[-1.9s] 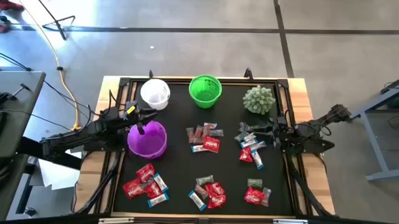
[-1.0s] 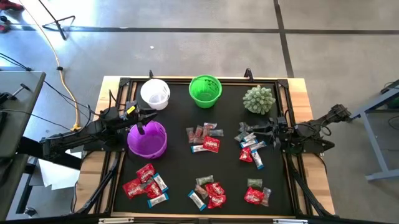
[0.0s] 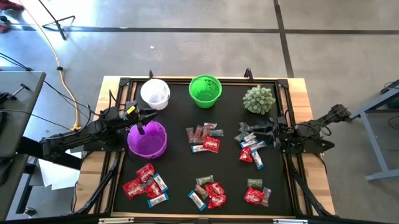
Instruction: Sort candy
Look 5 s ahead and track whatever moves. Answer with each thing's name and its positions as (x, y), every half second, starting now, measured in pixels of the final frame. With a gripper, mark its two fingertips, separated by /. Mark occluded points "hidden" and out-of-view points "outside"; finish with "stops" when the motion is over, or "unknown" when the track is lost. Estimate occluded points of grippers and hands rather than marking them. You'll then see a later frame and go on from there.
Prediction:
left gripper: (157, 111)/(156, 114) (157, 111)/(156, 114) (157, 111)/(156, 114) (156, 108)/(157, 113) (155, 106)/(156, 111) (154, 105)/(156, 109) (152, 105)/(153, 108) (152, 102)/(152, 105) (165, 99)/(165, 103) (190, 112)/(190, 116) (201, 114)/(201, 119)

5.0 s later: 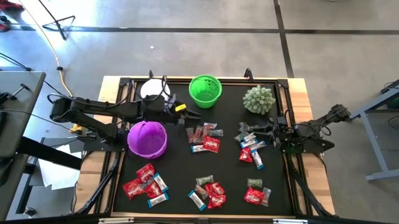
left gripper: (201, 114)/(201, 119) (200, 114)/(202, 119) (199, 113)/(202, 119) (197, 118)/(199, 124) (203, 128)/(194, 136) (208, 134)/(200, 140) (212, 138)/(205, 143) (212, 137)/(206, 143) (212, 137)/(206, 142) (213, 139)/(208, 144) (215, 140)/(209, 146)

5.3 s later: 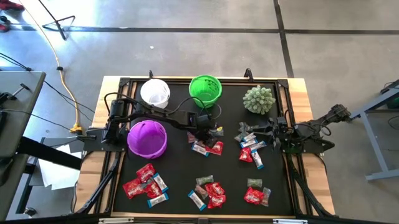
red candy packet: (214, 147) (216, 147) (217, 148) (218, 148) (220, 151) (222, 151) (221, 148) (219, 143) (210, 131) (201, 119) (178, 100)
left gripper: (216, 141)/(210, 147) (217, 142)/(211, 149) (218, 144)/(211, 152) (219, 146)/(209, 154) (220, 148)/(210, 158) (220, 148)/(212, 158) (220, 146)/(213, 155) (218, 142)/(213, 151) (209, 131)/(205, 139) (201, 120)/(198, 128) (179, 102)/(177, 109)

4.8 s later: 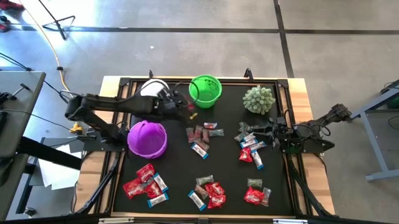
red candy packet: (188, 106) (162, 91) (155, 85) (156, 97) stops
left gripper: (189, 108)/(186, 116) (165, 92)/(162, 100) (158, 88)/(155, 95) (166, 96)/(161, 104) (185, 113)/(180, 118) (195, 132)/(189, 137) (195, 133)/(189, 138) (196, 135)/(188, 139) (196, 134)/(189, 139) (196, 133)/(191, 136) (191, 130)/(187, 133)

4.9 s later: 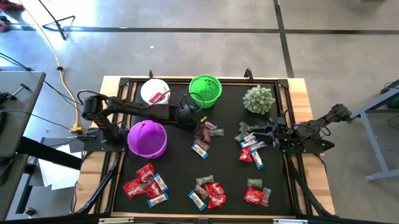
brown wrapped candy: (193, 131) (174, 129) (153, 136) (150, 142) stops
brown wrapped candy: (199, 131) (198, 133) (198, 133) (198, 133) (198, 133) (198, 133) (197, 133) (188, 131) (173, 129) (159, 136) (157, 142)
left gripper: (195, 131)/(191, 133) (176, 128)/(172, 131) (156, 135)/(152, 139) (169, 133)/(163, 137) (196, 131)/(189, 135) (203, 133)/(195, 137) (200, 133)/(195, 136) (190, 131)/(186, 134) (175, 128)/(171, 131) (161, 134)/(156, 138) (170, 131)/(164, 135)

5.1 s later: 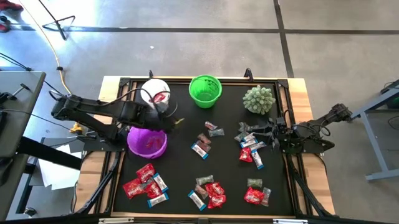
brown wrapped candy: (204, 139) (204, 139) (204, 139) (204, 139) (205, 138) (206, 139) (204, 139) (192, 135) (163, 134) (152, 140) (153, 145)
left gripper: (173, 130)/(167, 134) (198, 133)/(191, 138) (208, 138)/(200, 143) (208, 137)/(201, 142) (209, 137)/(202, 141) (208, 137)/(204, 141) (206, 138)/(203, 141) (194, 133)/(190, 136) (165, 132)/(161, 135) (159, 137)/(153, 140) (171, 135)/(165, 139)

